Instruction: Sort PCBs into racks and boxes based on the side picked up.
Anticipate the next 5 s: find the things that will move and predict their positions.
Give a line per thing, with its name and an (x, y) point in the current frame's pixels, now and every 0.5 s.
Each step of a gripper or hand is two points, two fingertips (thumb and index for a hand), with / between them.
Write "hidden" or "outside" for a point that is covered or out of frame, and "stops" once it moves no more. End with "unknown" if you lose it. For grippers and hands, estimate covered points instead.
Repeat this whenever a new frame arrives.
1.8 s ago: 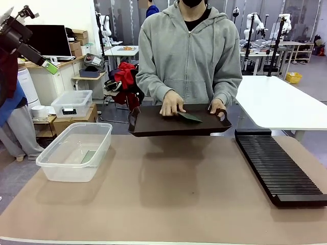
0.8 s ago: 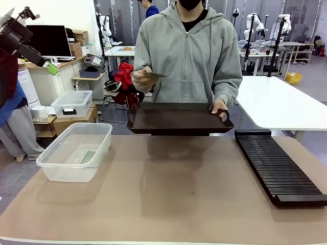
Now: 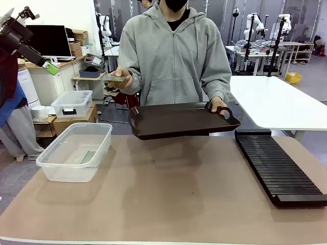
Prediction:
green circuit board: (113, 78) (116, 83) (117, 85) (117, 87) stops
dark brown tray with handles: (183, 120) (186, 121) (187, 123) (187, 124) stops
hand on the left: (118, 75)/(109, 80) (123, 79)/(116, 83) (124, 81)/(118, 84) (125, 82)/(118, 85) stops
hand on the right: (213, 112)/(221, 114) (216, 113)/(224, 116) (218, 114)/(225, 117) (218, 116)/(226, 119) (219, 117)/(226, 120) stops
robot's left gripper: (57, 74)/(57, 71) (57, 73)/(57, 71) (57, 73)/(57, 71) (58, 73)/(57, 72) (72, 73)/(64, 83) (73, 74)/(64, 85) (76, 79)/(64, 93) (88, 75)/(77, 96) (101, 75)/(94, 96) (100, 75)/(94, 96) (108, 74)/(104, 97)

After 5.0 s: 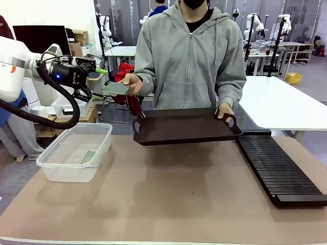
dark brown tray with handles: (186, 126) (186, 126) (186, 127) (187, 128) (187, 128) (186, 126) (186, 125) (185, 121) (185, 118) (188, 119) (190, 120)
hand on the left: (125, 84)/(118, 86) (124, 84)/(118, 86) (124, 83)/(117, 85) (123, 82)/(117, 84) (123, 82)/(117, 84) (123, 83)/(117, 84) (123, 83)/(117, 84) (136, 104)/(129, 109) (141, 109)/(133, 115) (144, 109)/(137, 115) (144, 110)/(138, 115)
hand on the right: (220, 118)/(227, 122) (219, 118)/(227, 122) (220, 119)/(227, 123) (220, 120)/(227, 123) (220, 119)/(227, 123) (219, 118)/(227, 121) (219, 117)/(227, 120) (219, 113)/(227, 116) (219, 109)/(227, 112) (223, 113)/(231, 116) (224, 115)/(232, 118)
robot's left gripper: (108, 74)/(104, 97) (114, 74)/(112, 95) (117, 79)/(115, 91) (116, 84)/(116, 86) (115, 85)/(114, 86) stops

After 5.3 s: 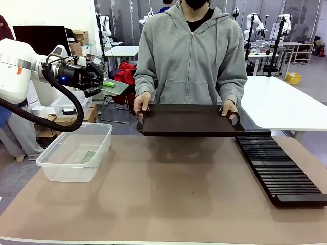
green circuit board: (113, 87) (93, 94) (81, 106) (76, 116) (78, 121) (80, 126) (78, 129) (79, 141) (82, 147) (84, 153) (85, 160)
robot's left gripper: (115, 87)/(115, 87) (100, 94)/(100, 94) (77, 101)/(77, 101) (79, 119)/(79, 119) (82, 125)/(81, 125) (81, 125)/(81, 126) (79, 129)/(78, 129) (80, 140)/(79, 140) (83, 151)/(83, 151) (88, 155)/(87, 156) (90, 154)/(81, 157)

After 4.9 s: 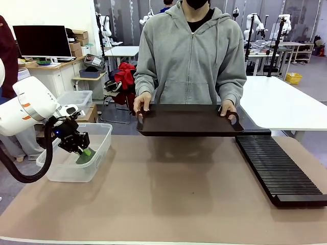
green circuit board: (85, 158) (84, 165) stops
robot's left gripper: (90, 155)/(82, 157) (88, 146)/(72, 150) (85, 143)/(69, 144) (86, 142)/(68, 143) (86, 141)/(69, 143) (86, 141)/(69, 143) (80, 127)/(66, 128) (65, 99)/(61, 100) (55, 82)/(57, 80) (56, 82)/(58, 80) (53, 74)/(53, 71)

